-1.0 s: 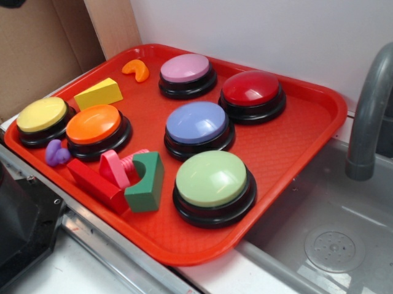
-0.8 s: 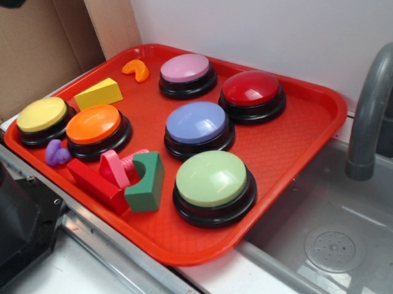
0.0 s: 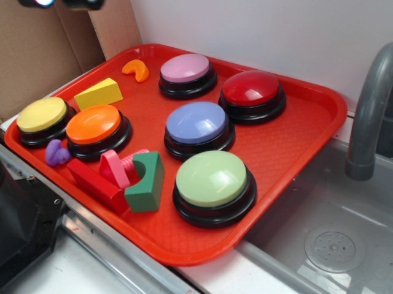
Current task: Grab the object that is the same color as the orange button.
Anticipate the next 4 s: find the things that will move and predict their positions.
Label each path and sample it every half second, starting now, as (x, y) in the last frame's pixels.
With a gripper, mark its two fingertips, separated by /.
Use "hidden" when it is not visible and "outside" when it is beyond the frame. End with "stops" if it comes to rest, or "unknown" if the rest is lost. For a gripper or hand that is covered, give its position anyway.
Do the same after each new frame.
orange toy fruit segment: (136, 69) (136, 69) (136, 69) (136, 69) (136, 69) (137, 71) (137, 73) (128, 57) (119, 41)
robot's right gripper: (53, 7)/(94, 8) (97, 23)/(141, 15) (122, 46)/(161, 32) (132, 68)/(167, 54) (131, 78)/(164, 64) (136, 78)/(155, 68) (134, 77)/(153, 70) (131, 40)/(151, 35) (126, 41)/(143, 37)

